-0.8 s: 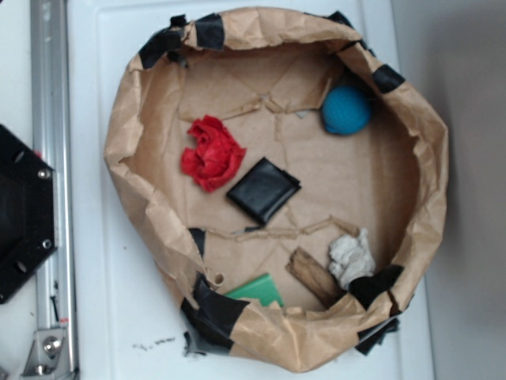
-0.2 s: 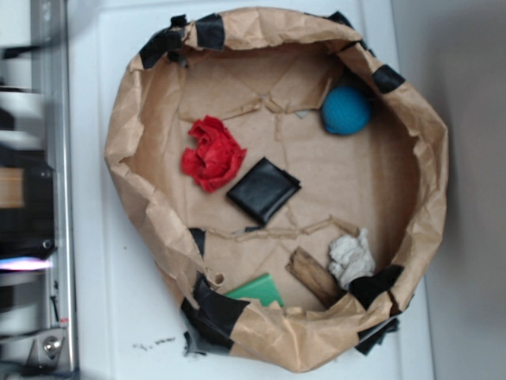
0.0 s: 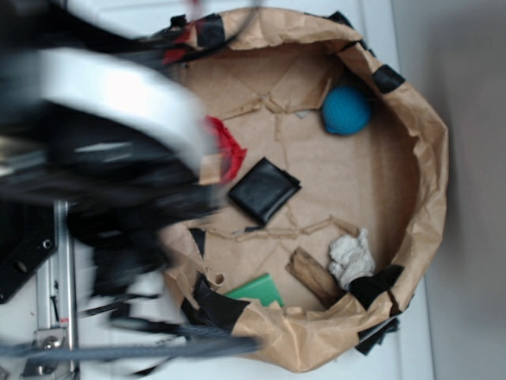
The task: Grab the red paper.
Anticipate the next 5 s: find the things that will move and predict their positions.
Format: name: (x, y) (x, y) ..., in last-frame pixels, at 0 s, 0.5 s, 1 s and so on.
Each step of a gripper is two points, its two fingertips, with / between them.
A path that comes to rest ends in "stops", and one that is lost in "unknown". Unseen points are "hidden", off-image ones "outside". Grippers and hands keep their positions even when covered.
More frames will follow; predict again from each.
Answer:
crumpled red paper: (213, 154) (213, 154) (217, 156) (219, 157) (213, 159) (207, 163) (207, 165) (205, 167) (200, 170) stops
black robot gripper: (134, 103)/(119, 214) (224, 100)/(211, 171) (228, 110)/(217, 169) (234, 115)/(222, 175) (259, 111)/(242, 184) (254, 107)/(237, 181) (227, 107)/(213, 166) (218, 119)/(202, 173) (221, 134)/(202, 185) stops

